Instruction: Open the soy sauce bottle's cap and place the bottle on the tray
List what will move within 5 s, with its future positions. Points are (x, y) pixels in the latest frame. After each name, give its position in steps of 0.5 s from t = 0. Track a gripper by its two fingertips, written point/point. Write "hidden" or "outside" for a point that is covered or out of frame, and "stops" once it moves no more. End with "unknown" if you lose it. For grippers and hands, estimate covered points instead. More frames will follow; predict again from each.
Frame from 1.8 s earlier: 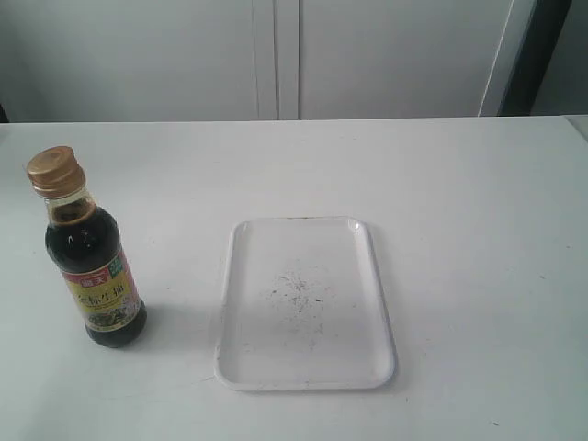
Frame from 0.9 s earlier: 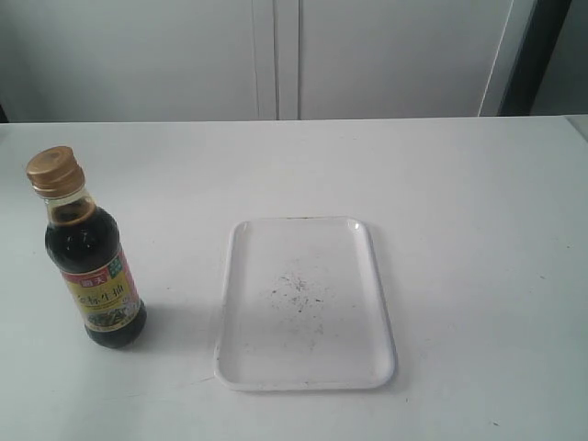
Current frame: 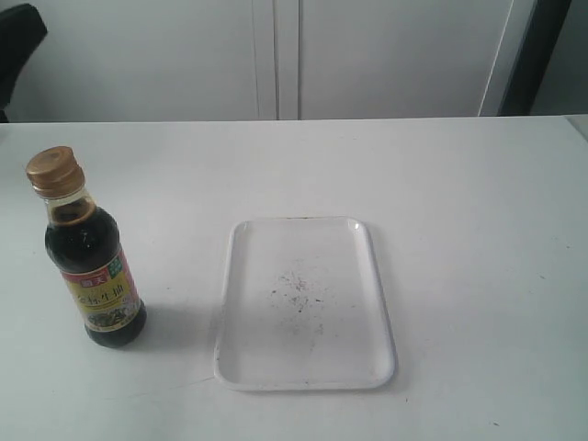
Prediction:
robot's left gripper: outside/(46, 11) (44, 62)/(116, 84) (75, 114)/(140, 134) (70, 152)/(136, 176) (76, 203)/(140, 230) (88, 239)/(149, 270) (97, 252)/(139, 274) (102, 251)/(143, 279) stops

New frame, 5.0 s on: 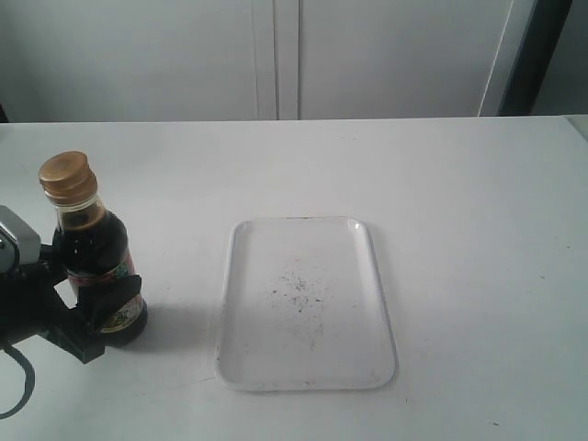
robot's right gripper: outside outside (556, 34)/(556, 34) (397, 132)/(397, 132) (281, 160)/(281, 160) (166, 171)/(166, 171) (104, 173)/(104, 173) (97, 169)/(98, 168) (86, 157)/(86, 157) (63, 134)/(63, 133) (26, 119)/(26, 119)

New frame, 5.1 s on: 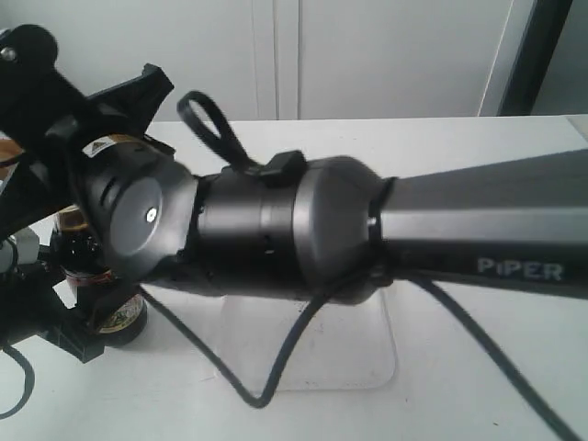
soy sauce bottle with flip cap: (94, 254) (93, 254) (92, 253) (91, 253) (78, 221) (88, 176) (178, 145) (271, 161) (301, 183) (305, 198) (306, 200)
robot's left gripper: (102, 251)/(143, 279) (102, 251)/(143, 279) (102, 251)/(143, 279) (100, 250)/(142, 277) (85, 247)/(130, 269) (102, 180)/(147, 195) (191, 151)/(238, 174) (276, 169)/(321, 196) (300, 186)/(342, 212) (300, 201)/(342, 224) (300, 202)/(342, 225)
robot's right gripper: (43, 114)/(43, 114) (91, 146)/(91, 146) (269, 200)/(269, 199) (435, 141)/(435, 141) (502, 149)/(503, 149) (500, 146)/(500, 146) (503, 145)/(503, 145) (509, 156)/(509, 156) (503, 163)/(503, 163) stops

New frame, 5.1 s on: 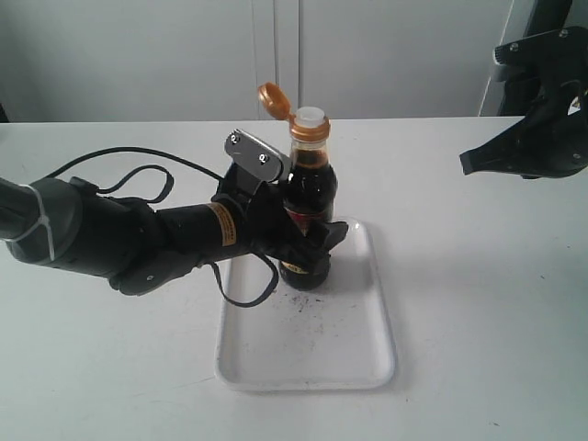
robot's left gripper: (297, 198)/(348, 226) (290, 182)/(350, 218) (281, 119)/(350, 156) (231, 27)/(314, 61) (92, 57)/(96, 59) outside outside outside outside outside outside
robot's right gripper: (502, 163)/(502, 163) (502, 163)/(502, 163) (502, 163)/(502, 163) (502, 163)/(502, 163) (502, 166)/(502, 166) (541, 204)/(541, 204) (570, 189)/(570, 189) outside outside outside outside

